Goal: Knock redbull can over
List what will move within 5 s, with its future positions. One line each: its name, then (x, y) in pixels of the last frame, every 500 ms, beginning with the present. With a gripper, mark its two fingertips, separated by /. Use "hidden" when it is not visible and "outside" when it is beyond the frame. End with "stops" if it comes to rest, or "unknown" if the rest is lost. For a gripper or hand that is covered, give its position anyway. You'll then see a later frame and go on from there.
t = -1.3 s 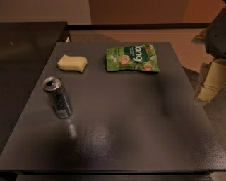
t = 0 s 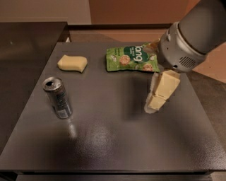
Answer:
silver and blue Red Bull can: (58, 98) (58, 98) (58, 98) (58, 98) (58, 98) (59, 96) (65, 89) (72, 79) (79, 79) (82, 86) (83, 92)
robot gripper: (149, 110)/(144, 49) (116, 113)/(113, 54) (83, 116)/(81, 58) (64, 121)/(60, 65) (50, 120)/(47, 73) (48, 105)/(44, 81) (49, 93)/(47, 72) (58, 86)/(54, 67) (66, 88)/(61, 69) (70, 98)/(66, 78) (73, 107)/(67, 86)

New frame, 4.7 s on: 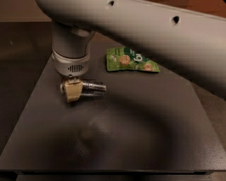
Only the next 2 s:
silver and blue Red Bull can: (83, 88) (83, 94) (83, 100) (82, 103) (83, 108)
robot gripper: (72, 102)/(67, 81) (73, 109)/(67, 88) (75, 116)/(68, 95) (75, 121)/(65, 93) (83, 131)/(61, 85)

